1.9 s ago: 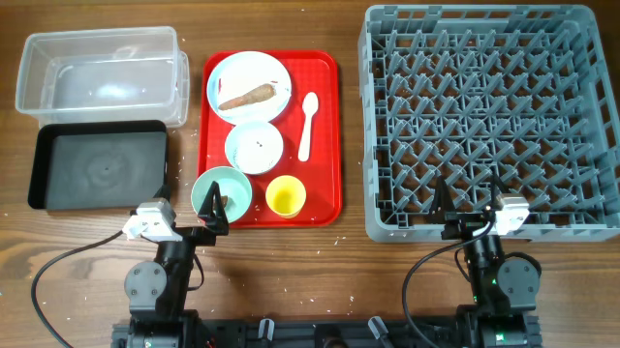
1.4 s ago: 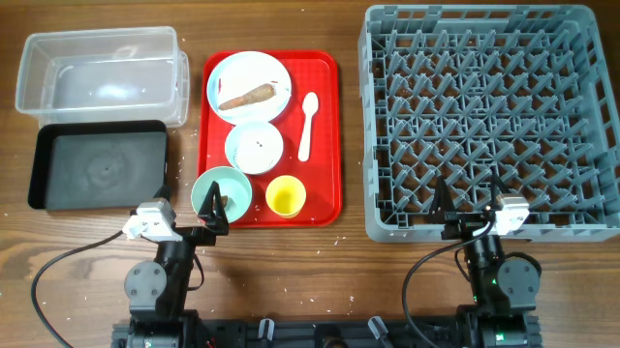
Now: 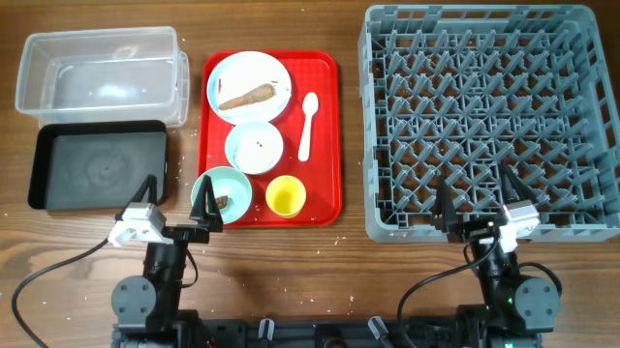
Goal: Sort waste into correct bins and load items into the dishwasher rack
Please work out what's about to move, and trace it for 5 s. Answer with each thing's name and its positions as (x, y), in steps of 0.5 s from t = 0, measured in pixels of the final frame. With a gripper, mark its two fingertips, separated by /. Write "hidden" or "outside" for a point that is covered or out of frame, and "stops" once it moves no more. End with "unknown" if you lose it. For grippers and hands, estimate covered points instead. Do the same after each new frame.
robot's left gripper: (154, 175)/(205, 176) (125, 124)/(189, 124) (185, 55)/(233, 64) (239, 79)/(274, 97) (237, 84)/(268, 101) (255, 93)/(261, 96) (238, 80)/(263, 91) (228, 67)/(254, 75) (212, 79)/(248, 85) (231, 86)/(239, 87) (234, 66)/(234, 66)
robot's right gripper: (441, 175)/(500, 163) (443, 139)/(507, 118) (425, 120)/(478, 108) (419, 127)/(469, 118) (418, 128)/(467, 120) stops

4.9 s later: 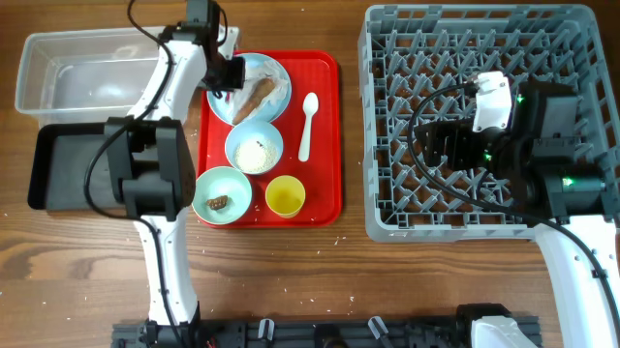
large white napkin: (252, 91) (231, 46) (175, 72) (131, 92) stops
small crumpled white tissue: (263, 74) (263, 74) (263, 74) (263, 74) (262, 75) (258, 77) hidden (141, 95) stops
red wrapper: (226, 93) (217, 34) (149, 76) (95, 110) (95, 110) (95, 110) (95, 110) hidden (95, 110) stops
carrot: (254, 100) (252, 113) stops
robot's left gripper: (237, 82)/(237, 82) (205, 20)/(206, 20) (92, 78)/(119, 63) (142, 33)/(188, 23) (240, 60)/(273, 65) (256, 73)/(256, 73) (143, 33)/(143, 33) (123, 65)/(169, 52) (235, 81)/(268, 103) (244, 87)/(272, 112) (248, 80)/(275, 105)

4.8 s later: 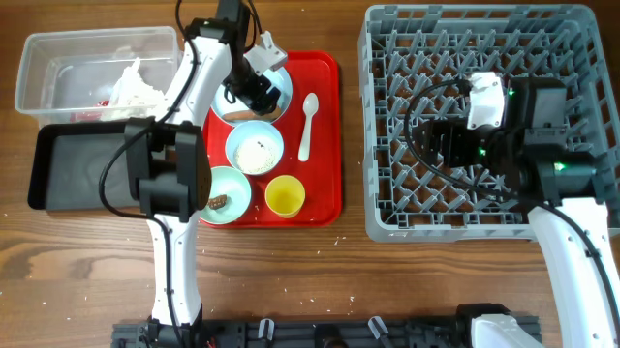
carrot: (252, 113) (251, 104) (251, 104) (249, 101) (233, 86) (133, 136) (131, 175) (134, 153) stops
robot's left gripper: (247, 85)/(273, 109) (233, 62)/(266, 88) (236, 79)/(268, 101) (249, 93)/(266, 107) (246, 84)/(248, 85) (99, 123)/(102, 120) (113, 182)/(113, 166) (108, 154)/(142, 118) (242, 133)/(286, 132) (274, 134)/(303, 138) (284, 147)/(286, 147)

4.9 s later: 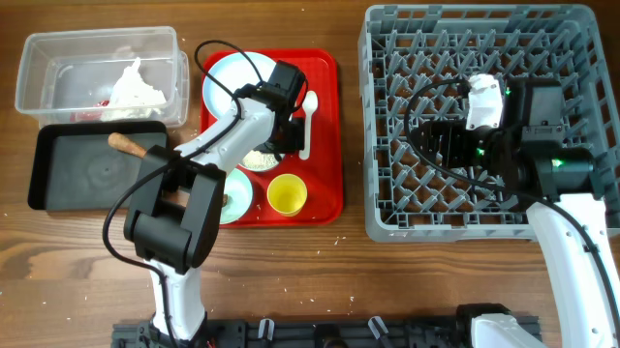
light blue bowl: (257, 145) (252, 142) (176, 154) (125, 163) (98, 138) (95, 141) (117, 137) (194, 134) (256, 140) stops
white rice: (259, 154) (252, 150) (170, 163) (119, 174) (111, 181) stops
robot's left gripper: (284, 146)/(290, 146) (282, 141)/(282, 141) (202, 129)/(203, 129) (133, 139)/(133, 139) (83, 119)/(83, 119) (72, 115)/(72, 115) (81, 119)/(81, 119) (234, 97)/(234, 97) (278, 139)/(292, 139) (243, 159)/(263, 155) (250, 187)/(254, 186)

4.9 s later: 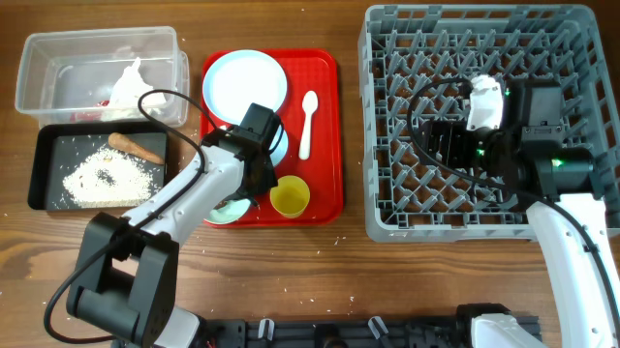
mint green bowl: (224, 195) (231, 193) (212, 181) (152, 156) (138, 141) (165, 153) (213, 182) (235, 195) stops
brown food scrap: (218, 203) (228, 203) (233, 203) hidden (146, 178) (146, 178) (146, 178) (146, 178) (146, 178) hidden hidden
yellow cup: (290, 196) (291, 197) (292, 197) (292, 197) (292, 197) (292, 197) (292, 197) (293, 198) (294, 198) (302, 166) (312, 129)
robot's left gripper: (249, 188)/(255, 186) (251, 190)/(251, 190) (227, 144)/(227, 144) (132, 139)/(132, 139) (115, 124)/(115, 124) (167, 132)/(167, 132) (255, 180)/(255, 180) (250, 180)/(277, 176) (266, 185)/(286, 186) (291, 190)/(291, 190) (296, 134)/(296, 134)
robot's right gripper: (413, 136)/(460, 135) (413, 137)/(460, 136) (413, 137)/(460, 136) (413, 137)/(460, 136) (413, 137)/(460, 136) (414, 134)/(460, 132) (414, 134)/(460, 132) (414, 134)/(460, 132) (414, 134)/(460, 132) (403, 131)/(446, 128) (351, 129)/(363, 99)

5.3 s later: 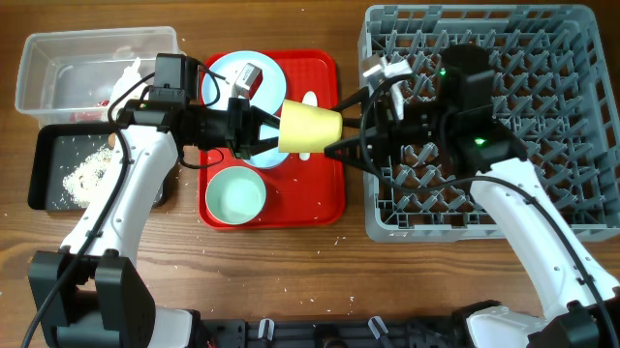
yellow cup: (310, 128) (304, 123) (312, 112) (317, 114) (321, 117) (319, 124) (311, 129) (307, 132) (303, 134) (300, 135) (296, 127)
robot's left gripper: (297, 133)/(297, 133) (302, 137)/(301, 134) (301, 135)/(301, 135) (302, 136)/(302, 136) (300, 141)/(300, 141) (300, 145)/(300, 145) (298, 148)/(298, 148) (298, 152)/(299, 151) (298, 152)/(299, 150) (289, 137)/(290, 135) (285, 126)/(285, 125)
robot's right gripper: (325, 152)/(323, 119) (314, 142)/(313, 122) (322, 137)/(322, 112) (333, 131)/(335, 97) (334, 139)/(328, 103) (338, 141)/(327, 106) (333, 140)/(324, 112) (328, 144)/(319, 117) (326, 145)/(317, 120) (324, 141)/(316, 116) (317, 141)/(311, 116)

